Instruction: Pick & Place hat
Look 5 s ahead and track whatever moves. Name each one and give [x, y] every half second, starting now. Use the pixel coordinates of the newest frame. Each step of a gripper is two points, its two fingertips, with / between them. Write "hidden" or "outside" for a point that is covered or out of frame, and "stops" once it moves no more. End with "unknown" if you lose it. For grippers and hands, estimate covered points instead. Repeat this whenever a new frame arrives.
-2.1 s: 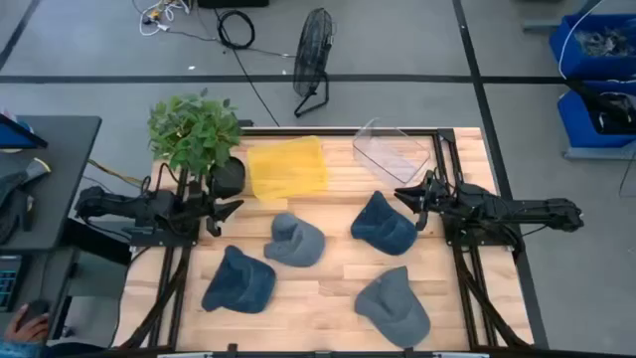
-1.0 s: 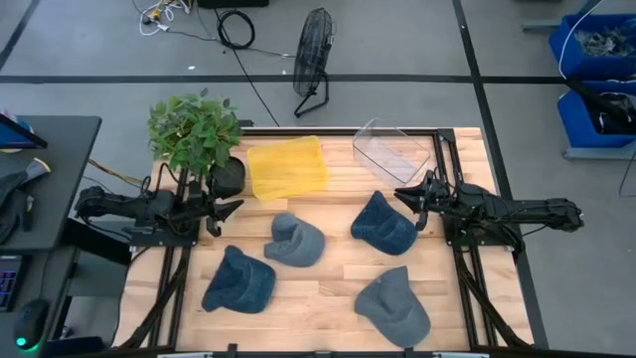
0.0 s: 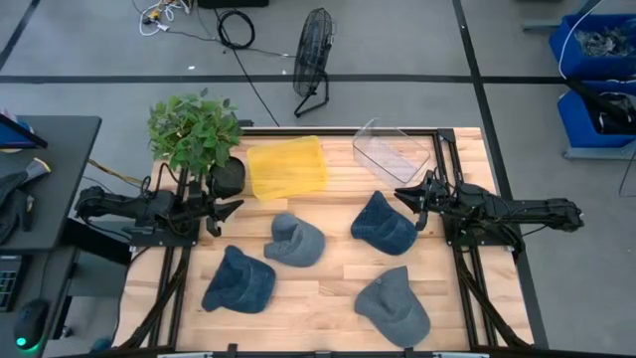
robot's left gripper: [243, 190]/[244, 200] [243, 190]/[244, 200] [243, 190]/[244, 200] [243, 190]/[244, 200] [243, 190]/[244, 200] [243, 190]/[244, 200] [238, 180]/[241, 190] [234, 173]/[237, 179] [236, 186]/[237, 199] [254, 176]/[258, 187] [265, 174]/[269, 186]
robot's right gripper: [394, 193]/[395, 190] [394, 193]/[395, 190] [394, 193]/[395, 190] [394, 193]/[395, 190] [394, 193]/[395, 190] [394, 193]/[395, 190] [395, 190]/[396, 186] [403, 173]/[405, 170] [399, 186]/[401, 177] [399, 186]/[400, 173] [384, 216]/[391, 208]

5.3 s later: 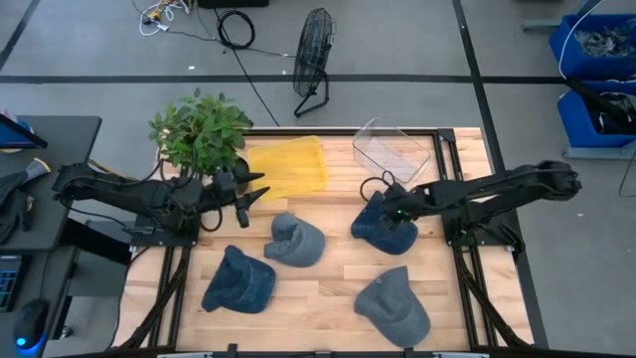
dark blue cap: [384, 225] [389, 188] [395, 152] [396, 134] [390, 143] [388, 152] [390, 161] stops
robot's left gripper: [265, 174]/[269, 186] [265, 175]/[269, 187] [265, 175]/[269, 187] [265, 175]/[269, 187] [265, 175]/[269, 187] [265, 175]/[269, 187] [265, 175]/[269, 188] [265, 175]/[269, 188] [267, 190]/[270, 202] [266, 227]/[270, 234] [233, 261]/[240, 265]
robot's right gripper: [383, 217]/[391, 209] [390, 218]/[394, 214] [380, 190]/[380, 190] [409, 127]/[410, 127] [393, 141]/[393, 141] [407, 146]/[408, 146] [396, 165]/[396, 164] [397, 157]/[403, 149] [357, 181]/[361, 172] [356, 188]/[358, 178] [356, 188]/[359, 178]

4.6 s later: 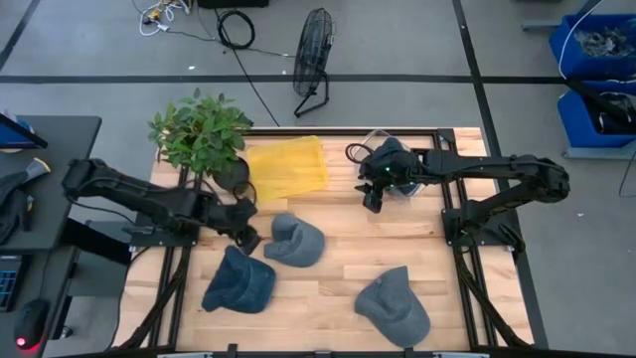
dark blue cap: [240, 281] [240, 281] [249, 281] [259, 281] [283, 262] [290, 237] [287, 229] [288, 227] [299, 228] [327, 209] [370, 164]
grey cap: [295, 241] [295, 241] [297, 240] [298, 239] [299, 237] [299, 237] [299, 237] [300, 226] stops
robot's left gripper: [257, 234]/[261, 240] [229, 262]/[237, 266] [226, 250]/[237, 255] [253, 258]/[253, 258] [274, 239]/[274, 239] [280, 219]/[281, 219] [285, 218]/[285, 218] stops
robot's right gripper: [356, 188]/[359, 178] [356, 188]/[359, 178] [355, 188]/[358, 178] [351, 185]/[352, 174] [318, 247]/[311, 237] [297, 248]/[289, 240] [295, 239]/[286, 234] [295, 232]/[295, 232] [305, 232]/[305, 232] [322, 223]/[322, 223] [367, 170]/[367, 170]

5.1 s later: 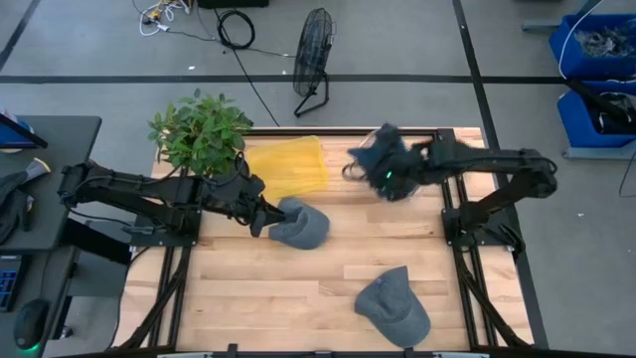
dark blue cap: [380, 154] [391, 159] [386, 158] [382, 157] [382, 159] [382, 160] [383, 161] [382, 165] [382, 170] stops
robot's right gripper: [376, 159]/[376, 159] [390, 153]/[390, 153] [391, 160]/[391, 160] [387, 157]/[387, 153] [375, 156]/[375, 148] [409, 136]/[409, 135] [408, 138]/[408, 138] [382, 153]/[382, 153] [380, 163]/[380, 163] [387, 153]/[387, 153] [359, 166]/[359, 166]

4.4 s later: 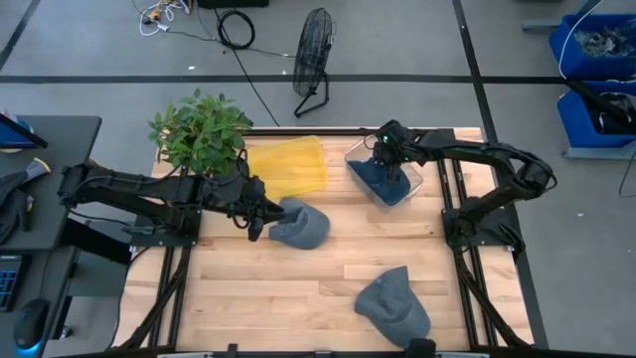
grey cap: [300, 224] [300, 224] [300, 224] [300, 223] [301, 222] [303, 216] [302, 186] [278, 160] [275, 162] [275, 170] [276, 171]
robot's left gripper: [283, 210]/[284, 216] [284, 212]/[284, 217] [291, 228]/[293, 233] [295, 217]/[297, 228] [291, 219]/[295, 230] [301, 224]/[301, 224] [299, 185]/[299, 185] [281, 166]/[281, 166] [277, 167]/[277, 168] [278, 173]/[278, 174] [278, 170]/[280, 172]
robot's right gripper: [384, 156]/[384, 156] [367, 158]/[367, 158] [352, 193]/[351, 188] [352, 206]/[350, 198] stops

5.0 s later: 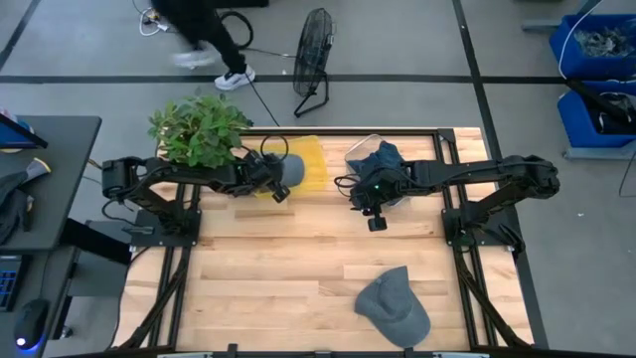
grey cap: [394, 307] [394, 307] [394, 307] [393, 306] [388, 298] [383, 289] [359, 241] [335, 193] [309, 157] [296, 161] [294, 166]
robot's left gripper: [278, 170]/[280, 172] [277, 168]/[282, 174] [277, 169]/[282, 174] [278, 168]/[283, 173] [284, 169]/[288, 174] [284, 169]/[288, 174] [284, 168]/[289, 174] [281, 159]/[286, 165] [275, 145]/[280, 151] stops
robot's right gripper: [352, 209]/[350, 201] [363, 249]/[359, 241] [379, 280]/[374, 268] [393, 306]/[391, 292] [386, 289]/[383, 279] [378, 277]/[378, 277] [367, 242]/[367, 242] [346, 191]/[346, 191] [322, 152]/[322, 152] [300, 153]/[300, 153] [298, 171]/[298, 171]

